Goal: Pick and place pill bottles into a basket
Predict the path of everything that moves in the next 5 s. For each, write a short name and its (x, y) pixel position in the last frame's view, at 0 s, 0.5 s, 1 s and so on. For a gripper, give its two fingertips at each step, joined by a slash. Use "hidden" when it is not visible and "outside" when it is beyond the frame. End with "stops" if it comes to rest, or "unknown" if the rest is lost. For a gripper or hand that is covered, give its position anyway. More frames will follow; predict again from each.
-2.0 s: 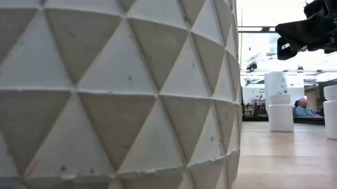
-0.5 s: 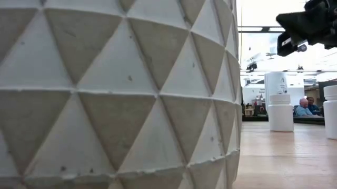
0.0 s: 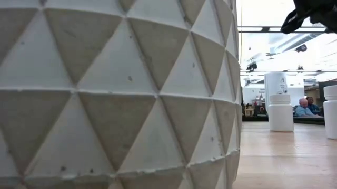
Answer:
robot's right gripper: outside outside outside outside outside (264, 19)/(264, 19) (277, 44)/(277, 44) (285, 70)/(285, 70) (277, 79)/(277, 79) (277, 81)/(277, 81) (276, 81)/(276, 81)

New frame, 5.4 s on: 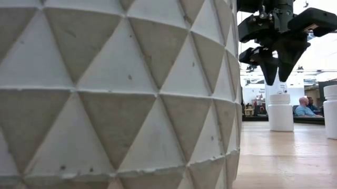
white pill bottle: (281, 113) (281, 113) (281, 113) (281, 113) (281, 112) (281, 110) (281, 108) (256, 81) hidden hidden hidden
robot's right gripper: (281, 80)/(271, 83) (286, 78)/(266, 84) (290, 86)/(267, 92) (292, 97)/(268, 101) (288, 99)/(268, 101) (283, 99)/(271, 101) (285, 98)/(274, 100) (258, 69)/(249, 72) (237, 51)/(232, 54) (219, 63)/(216, 65) (190, 68)/(189, 70)

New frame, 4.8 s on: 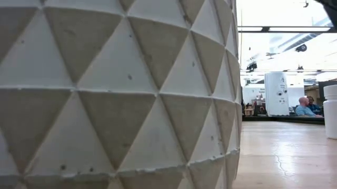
robot's right gripper: (199, 63)/(197, 65) (186, 77)/(185, 78) (186, 80)/(185, 82) (187, 93)/(186, 94) (190, 102)/(189, 102) (190, 102)/(188, 102) (191, 102)/(188, 102) (190, 98)/(188, 98) (194, 82)/(192, 84) (206, 67)/(203, 73) (241, 40)/(231, 50)

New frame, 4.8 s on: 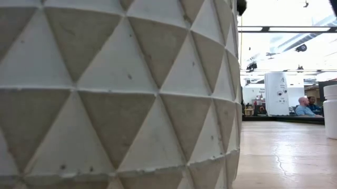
white pill bottle: (336, 112) (336, 112) (336, 112) (336, 112) (336, 112) (336, 112) (336, 112) (336, 112) (336, 112) (332, 110) (311, 99)
robot's right gripper: (221, 50)/(215, 58) (275, 34)/(261, 45) (325, 31)/(297, 44) outside/(316, 55) outside/(311, 55) outside/(315, 77) outside/(318, 91) outside/(320, 96) outside/(317, 96) outside/(322, 97) (335, 92)/(312, 93)

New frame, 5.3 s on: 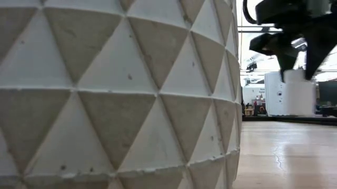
white pill bottle: (299, 93) (258, 79) (239, 72) hidden hidden hidden hidden hidden hidden hidden hidden
robot's right gripper: (302, 78)/(286, 80) (262, 73)/(254, 76) (233, 54)/(229, 57) (210, 62)/(206, 64) (199, 74)/(195, 75) (194, 83)/(190, 84) (194, 99)/(191, 99) (194, 100)/(190, 100) (194, 94)/(189, 94) (209, 70)/(205, 75) (256, 50)/(244, 62)

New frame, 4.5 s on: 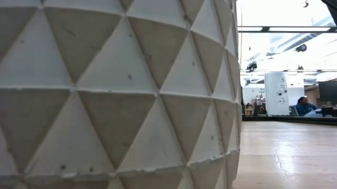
robot's right gripper: (209, 70)/(205, 75) (256, 50)/(244, 62) outside/(317, 40) outside outside outside outside outside outside outside outside

